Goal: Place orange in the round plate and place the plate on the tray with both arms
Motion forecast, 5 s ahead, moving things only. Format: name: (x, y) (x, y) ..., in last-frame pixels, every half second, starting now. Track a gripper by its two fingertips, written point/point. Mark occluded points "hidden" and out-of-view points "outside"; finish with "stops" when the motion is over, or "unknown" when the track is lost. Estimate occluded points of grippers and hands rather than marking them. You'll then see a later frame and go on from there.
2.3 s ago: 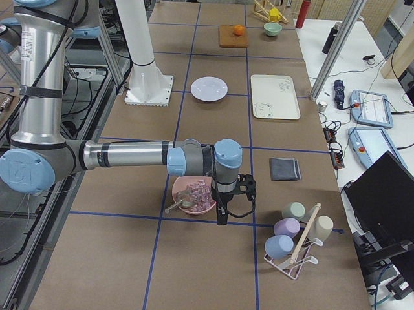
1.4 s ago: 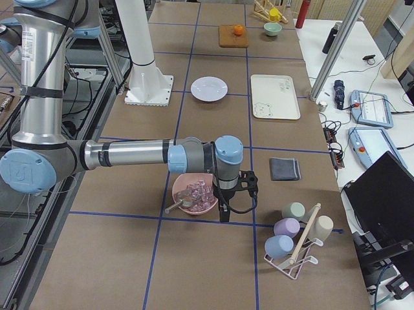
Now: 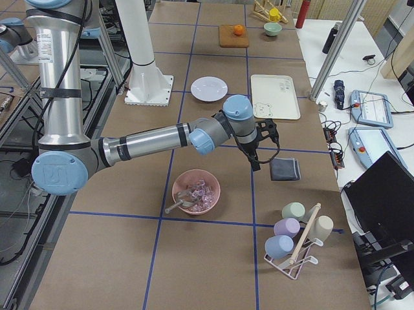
robot's left gripper: outside (243, 9)/(239, 14) (242, 21)/(239, 26) (240, 26)/(237, 31) (239, 28)/(237, 33) (243, 27)/(240, 31) (241, 34)/(240, 38) (231, 55)/(231, 60) (217, 77)/(217, 84) (207, 84)/(208, 91) (208, 84)/(208, 92)
robot's right gripper: (250, 151)/(256, 169) (244, 135)/(247, 152) (242, 133)/(246, 150) (242, 133)/(245, 150) (241, 134)/(245, 151) (242, 133)/(245, 150) (244, 126)/(247, 143) (248, 114)/(248, 131) (249, 103)/(246, 119) (249, 101)/(245, 117) (248, 99)/(244, 115)

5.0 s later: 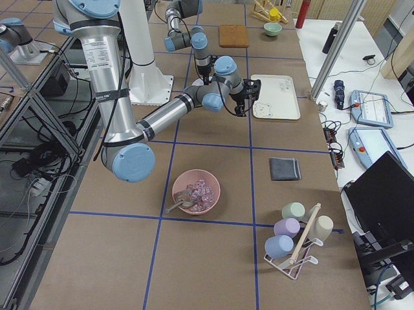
orange: hidden hidden (207, 89) (207, 89) (207, 89) (207, 89) (207, 89) (212, 88) (218, 87) (224, 85) (234, 79)
white round plate: (209, 89) (209, 89) (209, 89) (209, 89) (209, 89) (209, 89) (209, 89) (212, 87) (216, 85) (220, 83) (229, 76)
robot's left gripper: (208, 85)/(208, 92) (215, 75)/(215, 83) (237, 40)/(236, 49) (251, 10)/(247, 18) outside outside stops
robot's right gripper: (248, 100)/(245, 115) (243, 93)/(239, 109) (230, 83)/(225, 99) (212, 80)/(204, 94) (203, 82)/(194, 95) (201, 85)/(192, 97) (201, 89)/(194, 100) (205, 94)/(199, 102) (207, 95)/(205, 98) (213, 89)/(212, 90) (221, 83)/(220, 84)

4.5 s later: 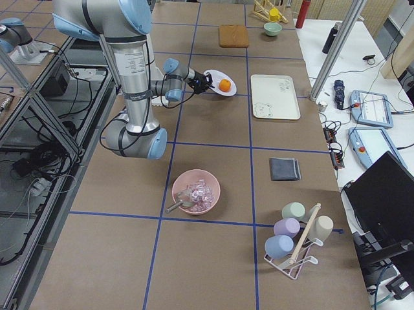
orange: (224, 85) (235, 78) (248, 74) (268, 76) (282, 81) (283, 89) (283, 92) stops
white round plate: (220, 83) (230, 76) (243, 72) (263, 74) (278, 79) (278, 88) (278, 91) stops
robot's right gripper: (214, 88)/(213, 89) (222, 83)/(221, 84) (241, 74)/(240, 76) (265, 79)/(264, 80) (273, 87)/(272, 89) (270, 92)/(270, 93) (266, 87)/(260, 96) (267, 82)/(260, 94) (270, 94)/(268, 106) (275, 126)/(279, 141) (261, 167)/(268, 186)

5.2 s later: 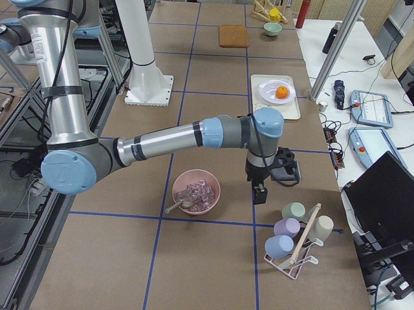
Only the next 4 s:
robot's right gripper: (244, 188)/(249, 209) (215, 209)/(218, 233) (218, 201)/(221, 224) (218, 194)/(221, 217) (221, 193)/(224, 216) stops

